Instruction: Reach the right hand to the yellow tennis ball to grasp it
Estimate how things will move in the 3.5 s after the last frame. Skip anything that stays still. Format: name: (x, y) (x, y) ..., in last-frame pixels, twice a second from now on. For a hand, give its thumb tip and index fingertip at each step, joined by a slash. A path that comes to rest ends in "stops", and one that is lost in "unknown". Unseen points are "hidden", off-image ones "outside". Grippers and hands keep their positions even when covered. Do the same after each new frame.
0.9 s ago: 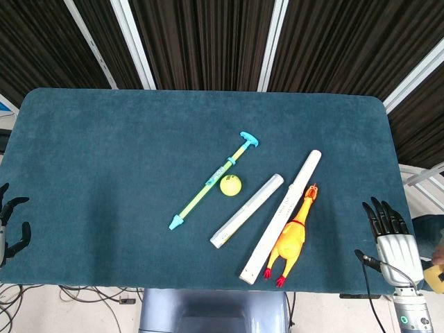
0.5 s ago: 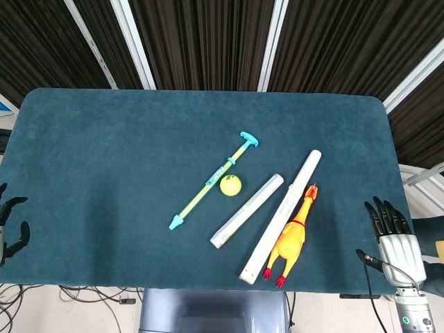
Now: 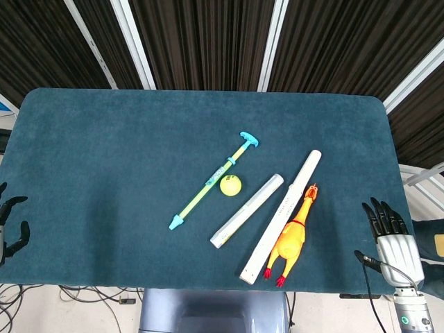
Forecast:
right robot hand: (355, 252)/(363, 204) (348, 254)/(357, 204) (313, 223)/(307, 172) (257, 198)/(245, 162) (239, 195)/(234, 166) (235, 196)/(229, 171) (234, 200)/(227, 174) (234, 194)/(230, 167)

